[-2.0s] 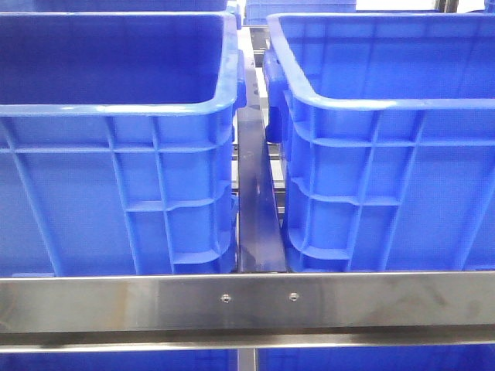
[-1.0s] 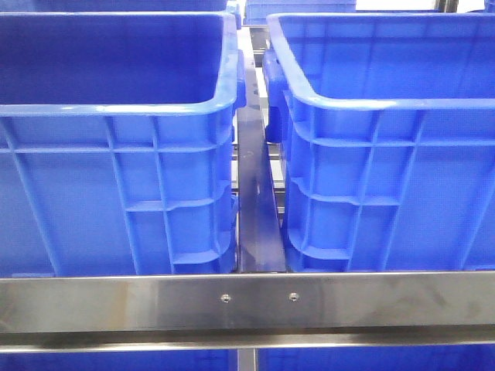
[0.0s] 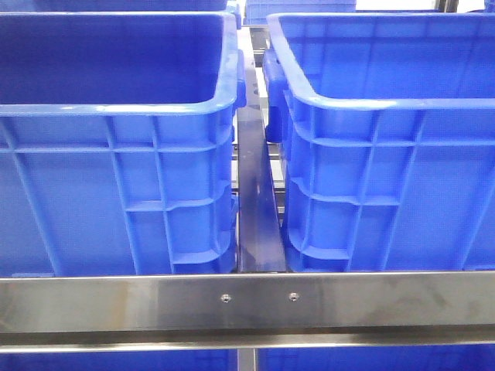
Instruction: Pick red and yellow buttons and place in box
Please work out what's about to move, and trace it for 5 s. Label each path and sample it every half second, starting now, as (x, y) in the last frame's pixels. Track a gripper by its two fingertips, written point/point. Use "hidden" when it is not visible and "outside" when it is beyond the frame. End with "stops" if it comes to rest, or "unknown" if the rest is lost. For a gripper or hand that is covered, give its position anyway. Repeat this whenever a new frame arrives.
red push button: hidden hidden hidden hidden hidden hidden (63, 116) (54, 38) hidden hidden hidden
left gripper: outside outside (45, 56)/(0, 66) (80, 96)/(19, 104) (86, 123)/(34, 130) (84, 147)/(48, 152) (78, 126)/(44, 131) (73, 44)/(32, 48) outside outside outside

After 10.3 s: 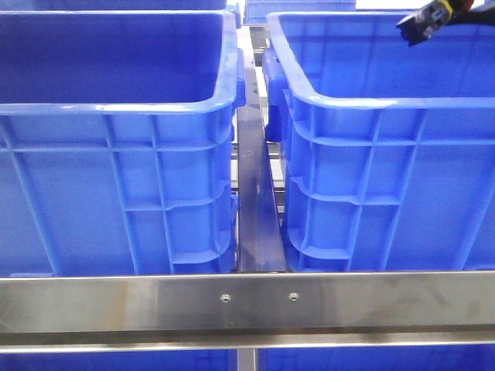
red push button: (434, 16) (418, 76) (407, 110) hidden hidden hidden hidden hidden hidden hidden hidden
right gripper: (442, 0)/(446, 22) (419, 54)/(425, 85) (404, 89)/(412, 120) (404, 96)/(412, 127) (402, 89)/(417, 133) (405, 74)/(427, 125) (415, 56)/(440, 106) (419, 47)/(447, 96) outside outside outside

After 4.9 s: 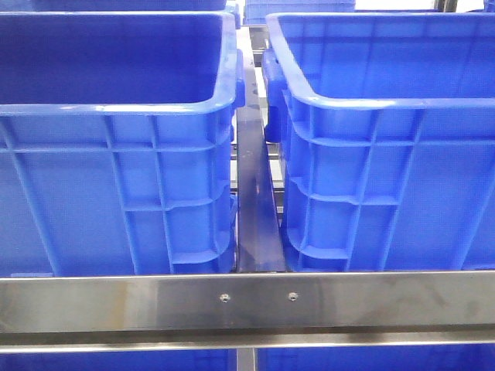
left gripper: outside outside outside outside outside (9, 141)/(0, 144) (6, 155)/(0, 156) (1, 133)/(0, 136) outside outside outside

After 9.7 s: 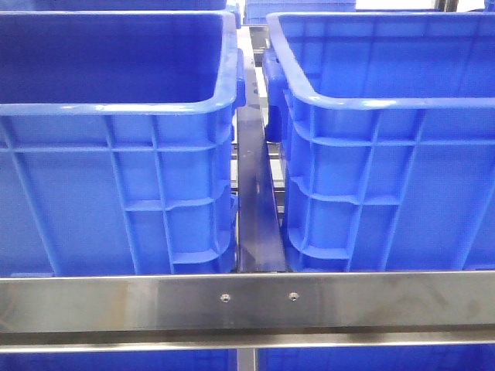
yellow push button: hidden hidden (380, 0) (409, 39) (428, 70) (431, 92) hidden hidden hidden hidden hidden
right gripper: outside outside outside outside (434, 43)/(442, 77) (437, 66)/(445, 100) (437, 71)/(450, 118) (429, 39)/(442, 89) outside outside outside

